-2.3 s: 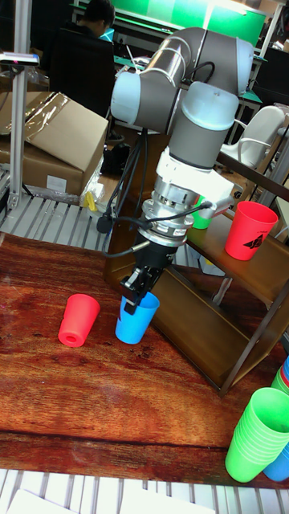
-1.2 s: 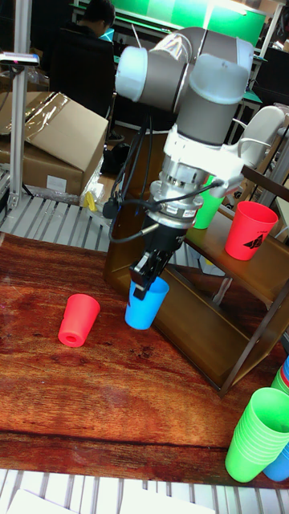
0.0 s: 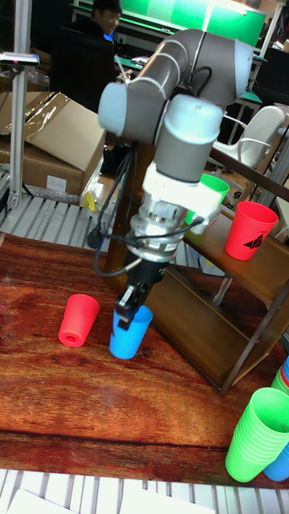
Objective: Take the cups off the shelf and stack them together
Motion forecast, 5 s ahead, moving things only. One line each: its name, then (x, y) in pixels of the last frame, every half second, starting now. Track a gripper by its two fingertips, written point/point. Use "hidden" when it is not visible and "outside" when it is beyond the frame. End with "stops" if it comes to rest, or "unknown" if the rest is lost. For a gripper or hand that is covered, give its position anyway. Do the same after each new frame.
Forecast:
blue plastic cup: (130, 331) (126, 339) (121, 348) (122, 349) (123, 350) stops
black two-finger gripper: (123, 327)/(127, 324) (118, 336)/(122, 332) (113, 345)/(117, 341) (114, 343)/(118, 336) (115, 339)/(119, 330) (115, 336)/(121, 324) (126, 300)/(132, 289) (138, 263)/(144, 253) (143, 250)/(150, 241) (149, 238)/(156, 229) (158, 224)/(165, 217)

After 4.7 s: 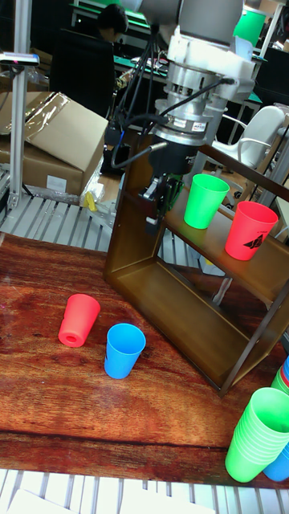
green plastic cup: (205, 201) (205, 201) (205, 201) (205, 201) (205, 200) (204, 200) (202, 199) (191, 203) (179, 222) (163, 252) (152, 277)
red cup with black logo: (79, 320) (84, 321) (91, 324) (98, 326) (105, 330) (103, 328) (101, 327) (100, 327) stops
black two-finger gripper: (151, 233)/(158, 224) (164, 216)/(172, 210) (181, 196)/(188, 192) (194, 181)/(203, 177) (193, 187)/(208, 178) (192, 191)/(203, 185) (192, 195)/(198, 191) (184, 201)/(188, 197) (173, 221)/(177, 218) (159, 254)/(162, 250) (147, 280)/(150, 276)

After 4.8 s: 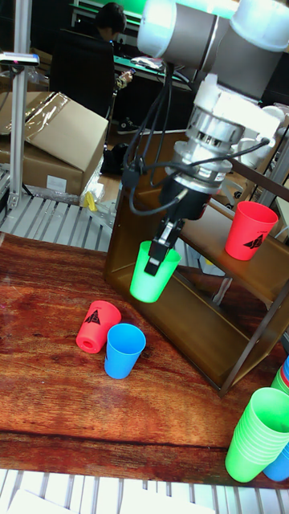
green plastic cup: (154, 271) (148, 286) (142, 301) (137, 314) (136, 318) (135, 321) (133, 328) (130, 336) (127, 344) stops
black two-finger gripper: (150, 274)/(153, 270) (143, 289)/(146, 285) (136, 304)/(139, 300) (131, 317)/(133, 313) (130, 321)/(132, 317) (129, 325)/(131, 321) (128, 325)/(131, 319) (128, 322)/(132, 313) (127, 318)/(133, 307) (142, 291)/(147, 281) (159, 258)/(166, 250)

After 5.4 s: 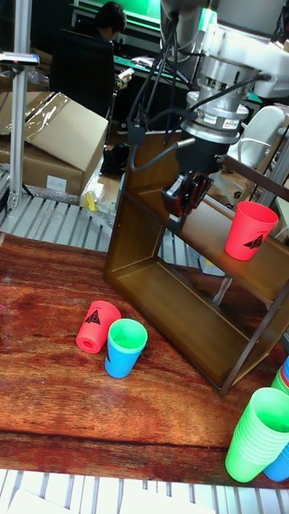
red cup with black logo: (250, 230) (250, 230) (250, 230) (250, 230) (250, 231) (249, 232) (240, 228) (215, 242) (179, 270) (160, 284) (151, 291)
black two-finger gripper: (173, 231)/(180, 224) (203, 210)/(213, 204) (227, 193)/(240, 187) (234, 205)/(248, 200) (239, 215)/(250, 211) (238, 224)/(244, 220) (232, 220)/(236, 217) (210, 234)/(214, 230) (179, 261)/(183, 257) (161, 276)/(164, 272) (150, 284)/(153, 280)

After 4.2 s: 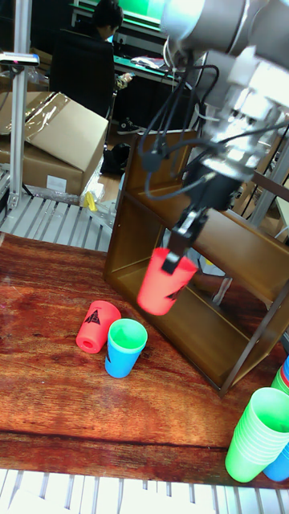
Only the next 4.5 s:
red cup with black logo: (165, 280) (156, 287) (147, 293) (140, 298) (138, 307) (136, 317) (133, 327) (129, 339) (128, 341) (128, 341)
black two-finger gripper: (167, 272)/(170, 268) (156, 279)/(160, 275) (145, 287)/(149, 283) (137, 293)/(140, 289) (135, 302)/(138, 298) (132, 311)/(136, 307) (136, 300)/(140, 293) (140, 286)/(146, 277) (153, 243)/(159, 235) (168, 188)/(174, 184)

